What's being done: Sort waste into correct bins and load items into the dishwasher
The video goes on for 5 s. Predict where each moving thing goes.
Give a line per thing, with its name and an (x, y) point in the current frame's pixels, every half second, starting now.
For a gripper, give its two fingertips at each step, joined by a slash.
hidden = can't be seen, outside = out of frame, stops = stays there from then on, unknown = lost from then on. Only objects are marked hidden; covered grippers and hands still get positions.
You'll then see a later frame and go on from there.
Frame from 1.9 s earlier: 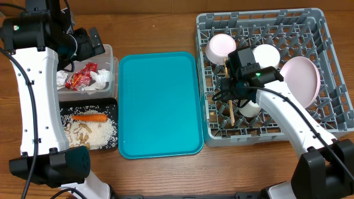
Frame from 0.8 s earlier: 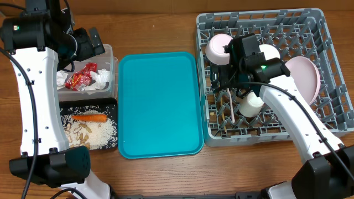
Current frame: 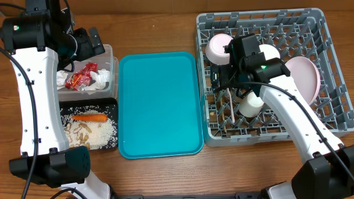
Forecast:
robot's right gripper: (213, 78)/(239, 76) (213, 78)/(239, 76) (215, 74)/(242, 72) (225, 68)/(257, 64) (244, 77)/(279, 71) (248, 107)/(278, 102) (252, 112)/(281, 108) (250, 112)/(278, 108) (253, 113)/(280, 112) stops

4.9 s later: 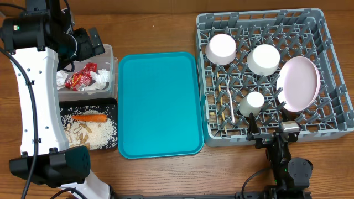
robot's left gripper: (73, 61)/(102, 48) (73, 61)/(102, 48) (73, 61)/(102, 48) (73, 61)/(102, 48) (71, 60)/(100, 47) (39, 72)/(79, 57) (56, 114)/(93, 101) (82, 162)/(113, 150) (82, 137)/(112, 128) (86, 107)/(117, 105) (98, 111)/(126, 113)

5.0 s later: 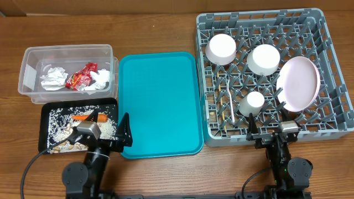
robot's left gripper: (98, 111)/(126, 113) (99, 117)/(125, 117) (93, 118)/(122, 117) stops

